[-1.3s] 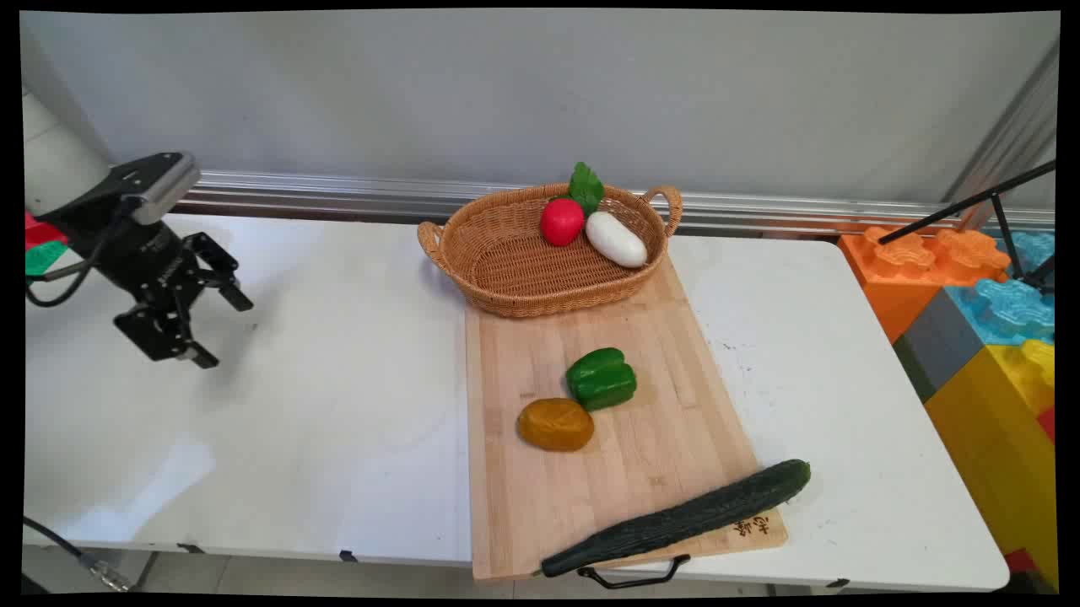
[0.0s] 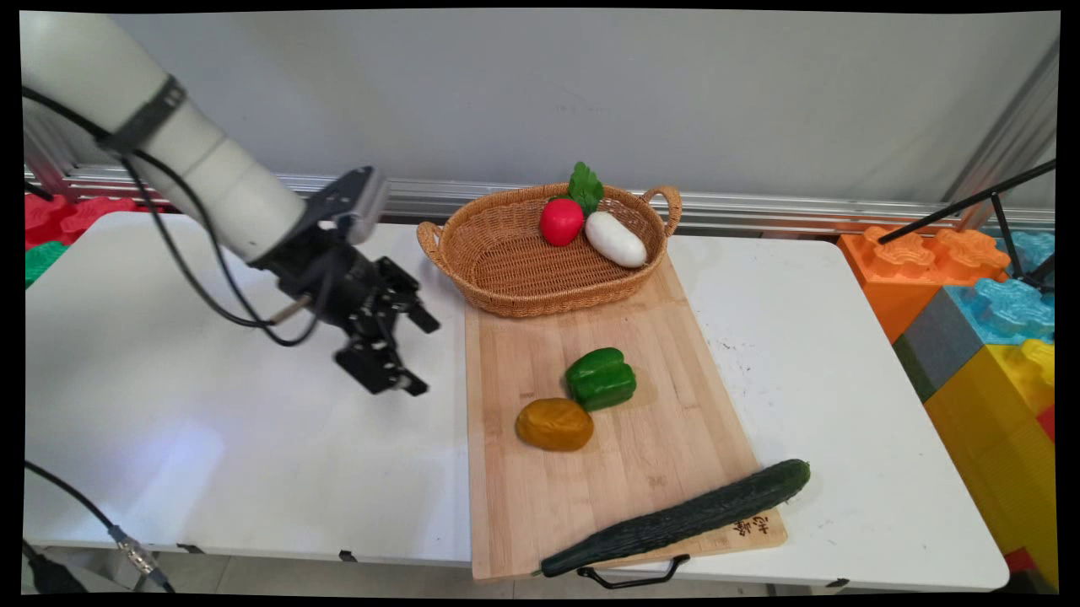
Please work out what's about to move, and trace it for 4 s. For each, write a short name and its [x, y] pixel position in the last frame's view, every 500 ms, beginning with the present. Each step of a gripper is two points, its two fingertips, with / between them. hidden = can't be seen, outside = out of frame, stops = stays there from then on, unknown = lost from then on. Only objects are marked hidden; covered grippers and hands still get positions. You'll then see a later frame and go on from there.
brown potato: [555, 425] [556, 425] [557, 424] [558, 423] [547, 419] [555, 326] [552, 220] [535, 198] [520, 211]
black robot gripper: [422, 391]/[435, 327] [495, 420]/[499, 357] [526, 435]/[520, 377] [557, 451]/[542, 398] [546, 448]/[529, 392] [556, 357]/[538, 306] [555, 246]/[535, 207] [540, 222]/[521, 188] [522, 233]/[509, 201]

